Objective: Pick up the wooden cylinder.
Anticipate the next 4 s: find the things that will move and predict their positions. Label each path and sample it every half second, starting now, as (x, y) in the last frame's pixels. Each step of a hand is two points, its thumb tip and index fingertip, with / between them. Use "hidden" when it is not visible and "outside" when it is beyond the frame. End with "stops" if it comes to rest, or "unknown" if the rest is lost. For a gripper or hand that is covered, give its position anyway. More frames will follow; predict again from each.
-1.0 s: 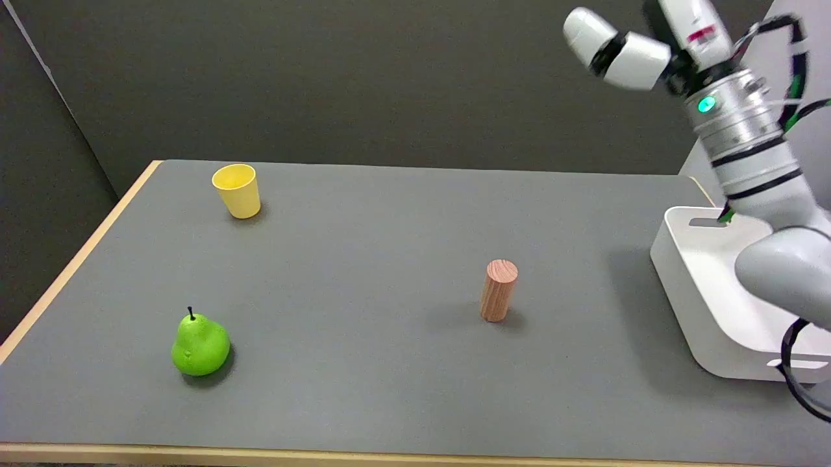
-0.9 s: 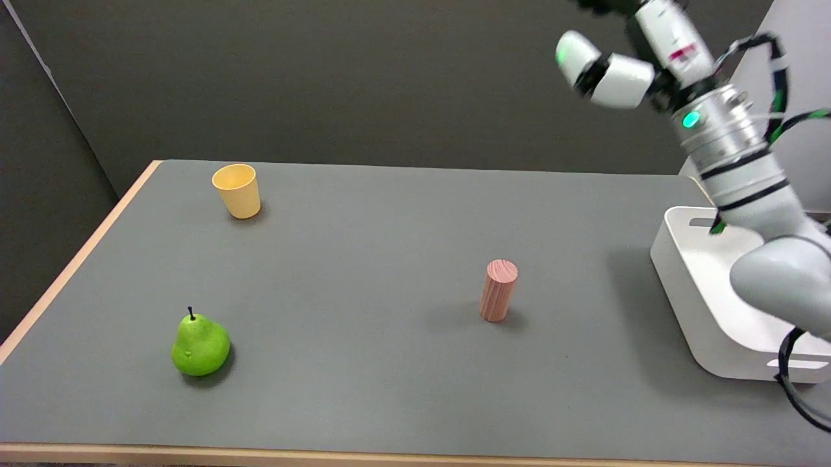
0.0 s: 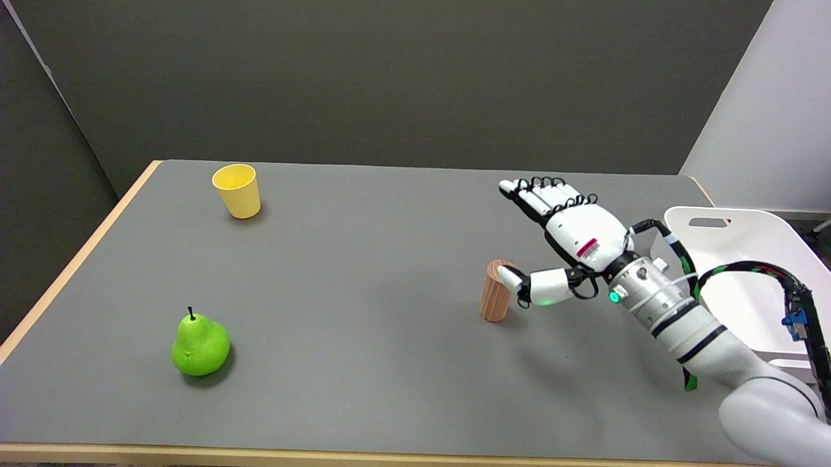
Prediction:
wooden cylinder: (499, 291) (499, 291) (499, 291) (499, 291) (499, 291) (499, 288) (506, 271) (518, 247) (526, 230)
white five-fingered robot hand: (500, 270)/(501, 187) (494, 286)/(490, 203) (488, 297)/(477, 218) (487, 296)/(472, 223) (492, 293)/(479, 230) (495, 293)/(496, 251) (501, 280)/(509, 244) (509, 260)/(522, 224) (514, 245)/(531, 209)

